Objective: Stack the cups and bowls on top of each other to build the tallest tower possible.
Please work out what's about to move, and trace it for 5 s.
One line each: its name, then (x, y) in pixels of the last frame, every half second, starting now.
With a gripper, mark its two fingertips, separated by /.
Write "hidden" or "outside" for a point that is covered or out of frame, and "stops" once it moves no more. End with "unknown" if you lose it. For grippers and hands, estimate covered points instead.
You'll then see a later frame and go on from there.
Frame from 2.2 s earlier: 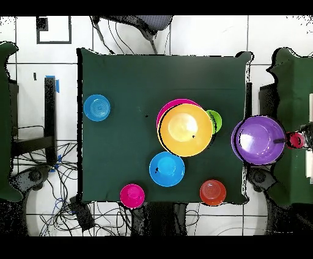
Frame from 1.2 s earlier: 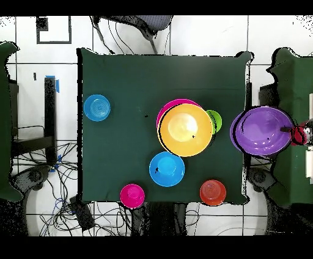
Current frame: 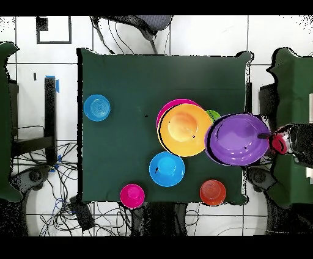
purple bowl: (238, 140) (228, 137) (217, 135) (204, 133) (200, 131) (199, 132) (197, 133) (193, 132) (191, 129) stops
gripper: (262, 135)/(262, 135) (253, 131)/(253, 131) (242, 129)/(242, 129) (227, 126)/(227, 126) (223, 125)/(223, 125) (222, 126)/(222, 126) (219, 127)/(219, 127) (216, 126)/(216, 126) (212, 123)/(212, 123) stops

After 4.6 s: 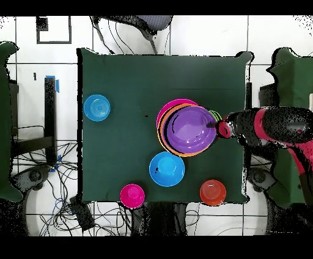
purple bowl: (189, 130) (192, 129) (188, 124) (183, 120) (181, 117) (185, 113) (189, 105) (183, 97) (183, 99) (185, 103) (188, 107)
gripper: (210, 124)/(210, 124) (213, 124)/(213, 124) (212, 119)/(212, 119) (205, 113)/(205, 113) (202, 111)/(202, 111) (207, 106)/(207, 106) (212, 98)/(212, 98) (206, 89)/(206, 89) (201, 92)/(201, 92) (206, 98)/(206, 98) (210, 102)/(210, 102)

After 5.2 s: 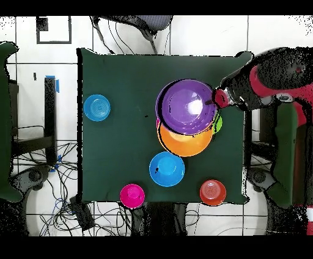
purple bowl: (187, 107) (187, 108) (189, 109) (191, 106) (191, 102) (187, 105) (181, 111) (180, 112) (180, 112) (181, 112) (184, 113)
gripper: (209, 102)/(209, 102) (209, 103)/(209, 103) (212, 105)/(212, 105) (213, 103)/(213, 103) (214, 98)/(214, 98) (209, 101)/(209, 101) (202, 107)/(202, 107) (201, 108)/(201, 108) (202, 108)/(202, 108) (203, 108)/(203, 108) (205, 109)/(205, 109)

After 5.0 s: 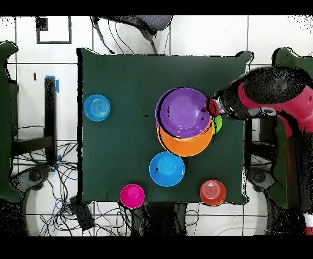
purple bowl: (183, 113) (185, 113) (185, 113) (185, 113) (185, 113) (185, 113) (185, 114) (185, 115) (186, 116) (188, 117) (188, 119)
gripper: (205, 109)/(205, 109) (207, 110)/(207, 110) (207, 110)/(207, 110) (207, 110)/(207, 110) (207, 110)/(207, 110) (207, 110)/(207, 110) (207, 111)/(207, 111) (207, 112)/(207, 112) (207, 112)/(207, 112) (209, 114)/(209, 114) (209, 116)/(209, 116)

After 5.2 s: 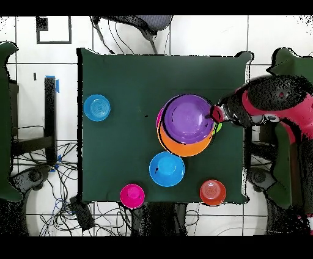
purple bowl: (187, 119) (187, 121) (186, 122) (185, 122) (184, 125) (183, 130) stops
gripper: (209, 116)/(209, 116) (207, 118)/(207, 118) (206, 119)/(206, 119) (206, 119)/(206, 119) (202, 121)/(206, 119) (200, 122)/(208, 119) (200, 122)/(208, 119) (201, 122)/(208, 119) (203, 120)/(211, 117) (205, 118)/(214, 115) (210, 110)/(218, 107)

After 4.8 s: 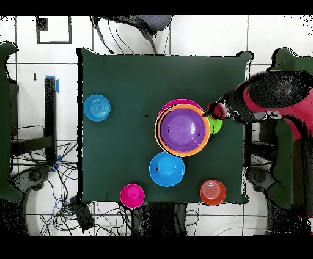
gripper: (208, 114)/(216, 110) (214, 105)/(223, 101) (219, 100)/(228, 97) (219, 100)/(227, 97) (217, 103)/(225, 100) (215, 105)/(223, 103) (214, 106)/(221, 104) (217, 110)/(224, 108) (216, 115)/(223, 113) stops

